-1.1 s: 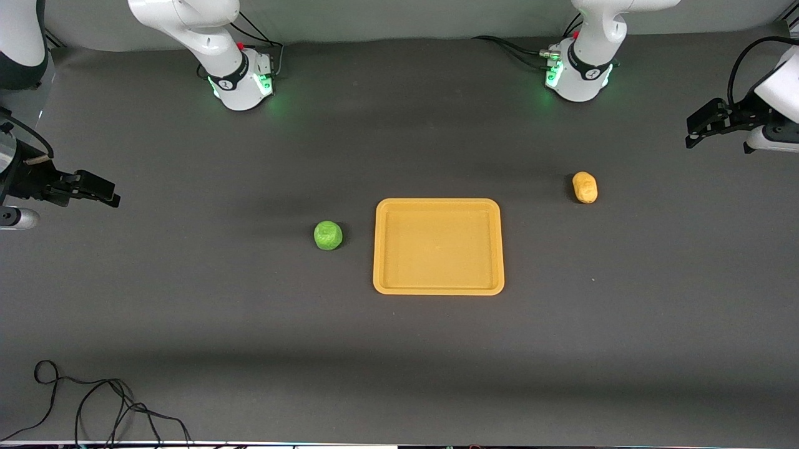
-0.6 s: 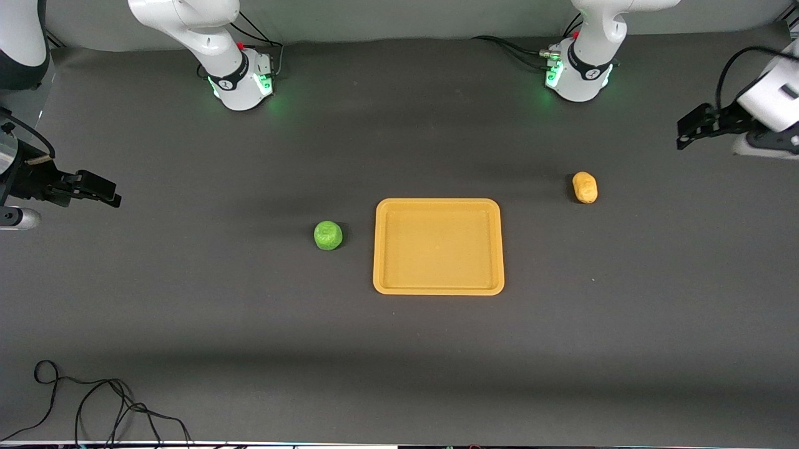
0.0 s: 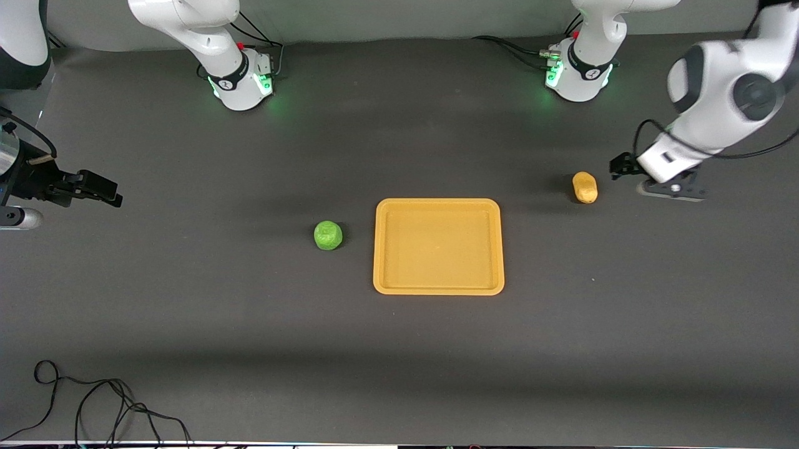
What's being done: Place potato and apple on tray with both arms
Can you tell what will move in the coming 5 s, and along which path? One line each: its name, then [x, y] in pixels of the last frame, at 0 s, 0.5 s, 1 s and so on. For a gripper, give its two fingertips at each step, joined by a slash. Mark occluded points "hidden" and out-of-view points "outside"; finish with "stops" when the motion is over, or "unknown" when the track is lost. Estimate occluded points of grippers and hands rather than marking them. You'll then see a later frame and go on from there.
yellow potato: [584, 187] [584, 187] [584, 187] [584, 187] hidden hidden hidden [447, 255] [439, 259] stops
robot's left gripper: [614, 176]/[652, 181] [584, 181]/[617, 186] [577, 183]/[601, 188] [566, 187]/[583, 190] [492, 218]/[510, 218] [481, 230]/[499, 230] [472, 233]/[498, 233] [477, 231]/[505, 231] [566, 219]/[607, 218] [623, 183]/[671, 183] [684, 150]/[739, 151]
robot's right gripper: [73, 202]/[119, 202] [73, 202]/[119, 202] [73, 202]/[119, 202] [73, 202]/[119, 202] [78, 203]/[124, 203] [139, 206]/[185, 201] [260, 180]/[305, 178] [285, 211]/[322, 209] [311, 227]/[343, 225] [316, 232]/[347, 231] [315, 241]/[337, 241]

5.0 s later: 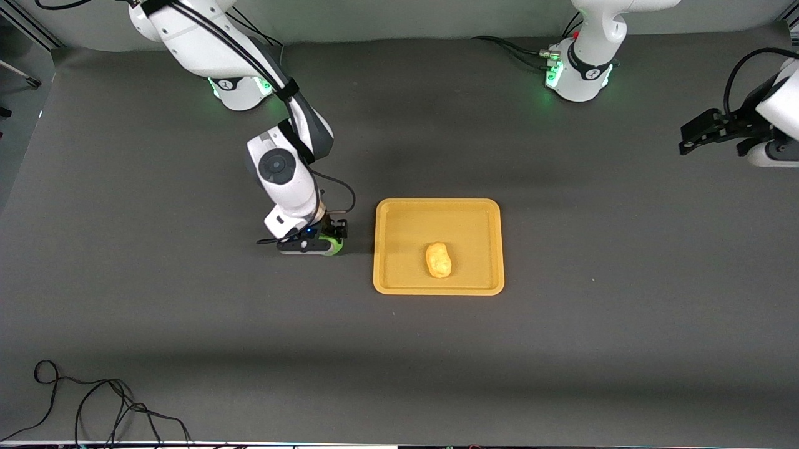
green apple: [330, 242] [360, 246] [391, 250] [402, 254] [397, 257] [393, 259] stops
robot's right gripper: [315, 241]/[337, 241] [315, 243]/[341, 243] [394, 238]/[418, 240] [382, 261]/[405, 264] [378, 261]/[400, 265] [380, 259]/[402, 262] [377, 255]/[400, 258] [369, 256]/[403, 262] [341, 228]/[381, 237] [232, 196]/[279, 200] [101, 197]/[147, 197]

